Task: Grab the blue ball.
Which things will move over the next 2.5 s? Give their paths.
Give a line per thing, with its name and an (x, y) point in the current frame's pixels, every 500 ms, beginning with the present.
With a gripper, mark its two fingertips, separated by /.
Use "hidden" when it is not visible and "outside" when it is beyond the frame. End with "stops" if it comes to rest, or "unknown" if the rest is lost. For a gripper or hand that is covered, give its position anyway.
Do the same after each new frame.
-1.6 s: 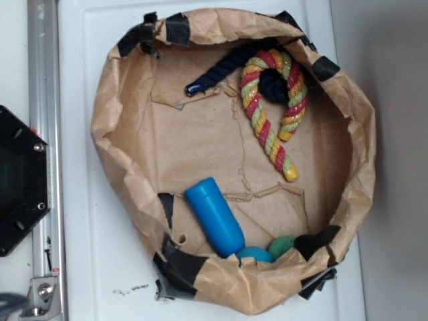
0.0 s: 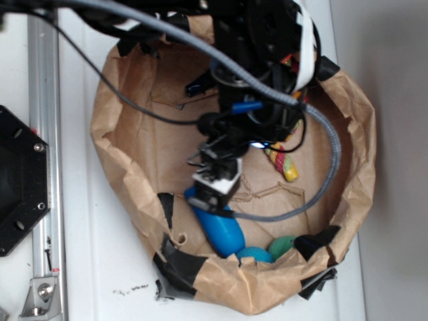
blue ball: (254, 265) (255, 265) (256, 265) (259, 244) (263, 141) (259, 96)
green ball: (286, 254) (285, 247) (284, 240) (283, 229) (282, 196) (280, 199)
blue plastic bottle: (218, 223) (218, 223) (217, 223) (221, 217) (231, 179) (235, 175)
robot's right gripper: (259, 135)/(226, 183) (268, 225)/(224, 265) (262, 256)/(224, 291) (261, 250)/(239, 275) (249, 123)/(238, 148) (235, 87)/(229, 115)

